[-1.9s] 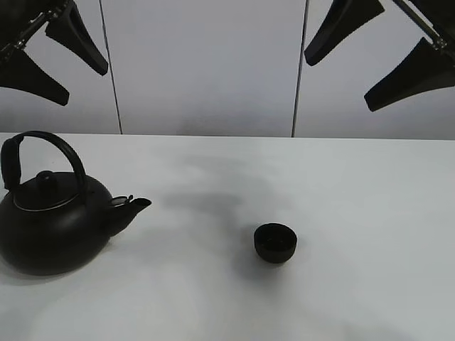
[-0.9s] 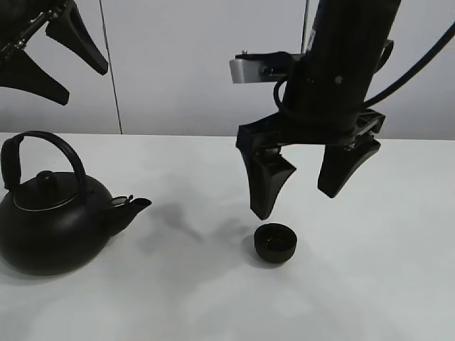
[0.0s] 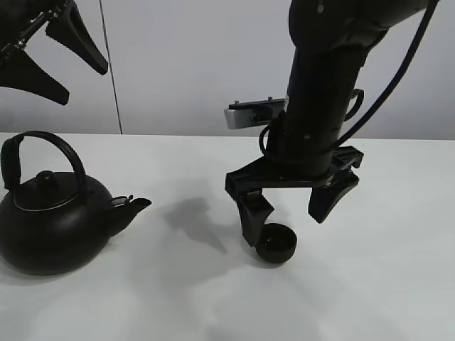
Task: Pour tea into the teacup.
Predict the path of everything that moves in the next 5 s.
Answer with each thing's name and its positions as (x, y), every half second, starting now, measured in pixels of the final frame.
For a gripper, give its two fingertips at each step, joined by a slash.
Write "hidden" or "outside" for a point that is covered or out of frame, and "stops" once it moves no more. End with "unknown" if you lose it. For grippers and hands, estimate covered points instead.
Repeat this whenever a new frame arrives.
small black teacup: (275, 243) (271, 244) (263, 215) (233, 190) (207, 209) (199, 225) (196, 225) (193, 225) stops
right gripper: (252, 244)/(316, 220) (250, 261)/(301, 245) (244, 230)/(287, 221) (213, 204)/(257, 197) (187, 224)/(230, 217) (180, 241)/(223, 234) (175, 243)/(222, 235) (171, 245)/(221, 236) (171, 223)/(226, 214) (262, 155)/(315, 151) outside

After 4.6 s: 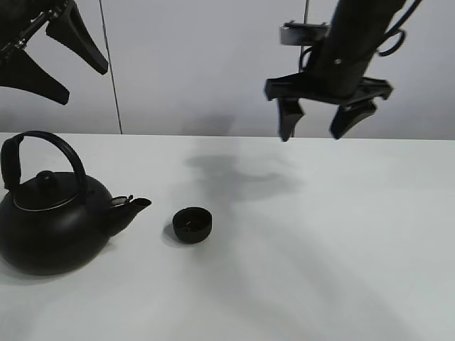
left gripper: (66, 99)/(105, 70) (66, 99)/(105, 69) (66, 99)/(105, 69) (66, 99)/(105, 69) (66, 99)/(105, 69) (66, 99)/(105, 69) (66, 98)/(105, 68) (66, 97)/(105, 67) (66, 97)/(105, 67) (64, 87)/(102, 61) outside

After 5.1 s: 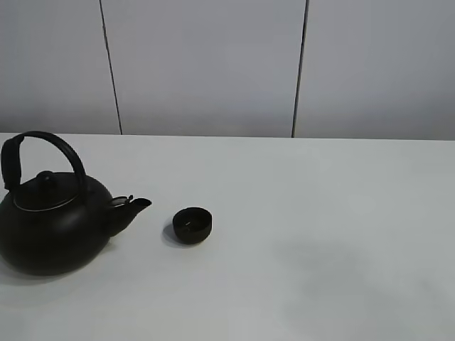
black teapot: (60, 212) (60, 212) (60, 212) (60, 212) (60, 212) (60, 212) (60, 212) (59, 213) (55, 214) (59, 210) (108, 188)
left gripper: outside outside outside (0, 178)/(2, 151) (8, 182)/(9, 154) (15, 178)/(22, 157) (18, 179)/(30, 160) (19, 181)/(33, 162) (17, 184)/(30, 161) (19, 181)/(33, 156) (70, 157)/(77, 135)

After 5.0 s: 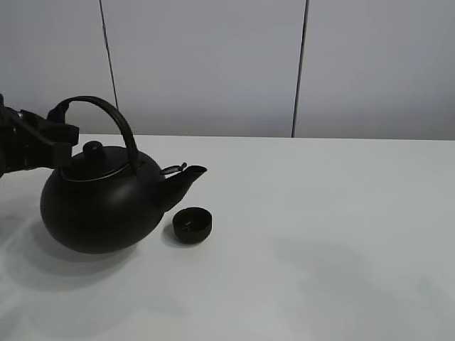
black teapot: (108, 188) (104, 171) (97, 186) (96, 186) (94, 172) (93, 172) (90, 175) (90, 175) (95, 173) (104, 160) (80, 175)
left gripper: (70, 157)/(77, 135) (88, 142)/(82, 119) (87, 160)/(79, 134) (90, 162)/(81, 134) (85, 149)/(78, 121) (84, 150)/(80, 119) (82, 156)/(80, 121) (83, 156)/(81, 121) (85, 150)/(80, 121) (84, 131)/(72, 113) (58, 146)/(48, 127)

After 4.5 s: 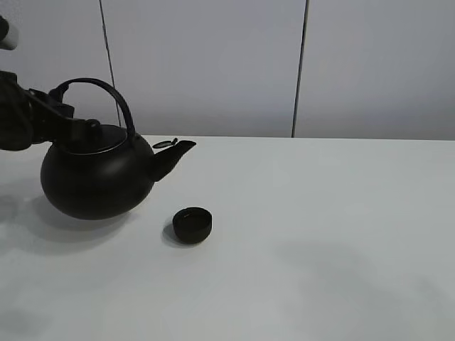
black teapot: (105, 160) (81, 174) (58, 188) (40, 202) (43, 208) (46, 200) (55, 206) stops
left gripper: (85, 130)/(73, 113) (59, 145)/(49, 126) (34, 161)/(25, 139) (15, 175)/(7, 152) (17, 181)/(11, 158) (21, 176)/(13, 151) (30, 183)/(24, 157) (22, 181)/(21, 150) (0, 196)/(0, 148) outside (0, 128)/(4, 102)

